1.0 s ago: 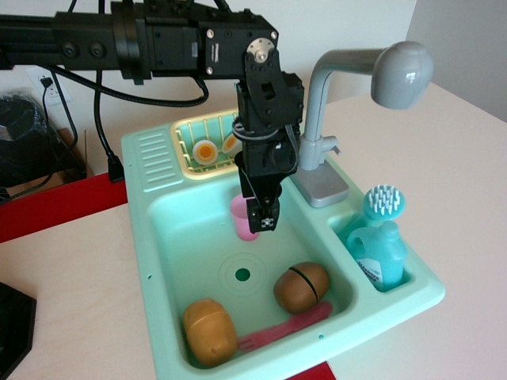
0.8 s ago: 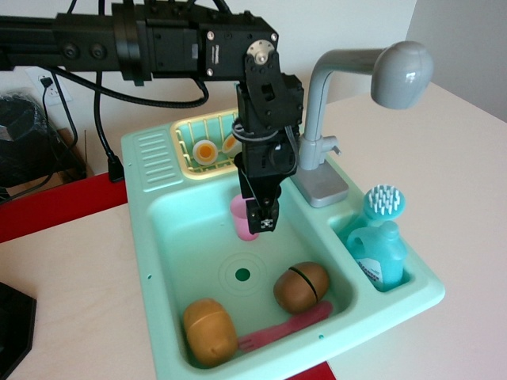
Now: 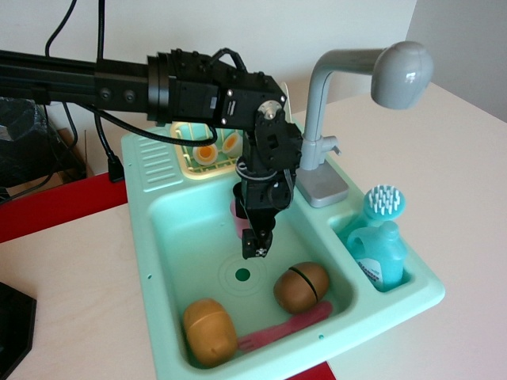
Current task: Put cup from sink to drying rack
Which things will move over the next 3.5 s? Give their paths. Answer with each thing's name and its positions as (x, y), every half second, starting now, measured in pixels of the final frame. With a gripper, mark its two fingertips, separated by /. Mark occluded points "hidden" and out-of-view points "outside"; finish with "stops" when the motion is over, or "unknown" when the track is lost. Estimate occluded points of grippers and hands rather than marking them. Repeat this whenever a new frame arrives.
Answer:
pink plastic cup: (246, 218) (239, 225) (234, 231) (229, 184) (224, 138) (209, 121) (211, 131) (215, 142)
black robot gripper: (248, 256)/(241, 215) (240, 257)/(235, 226) (233, 251)/(229, 234) (230, 202)/(225, 185) (227, 153)/(222, 136) (213, 135)/(209, 121) (214, 144)/(210, 130) (219, 154)/(214, 140)

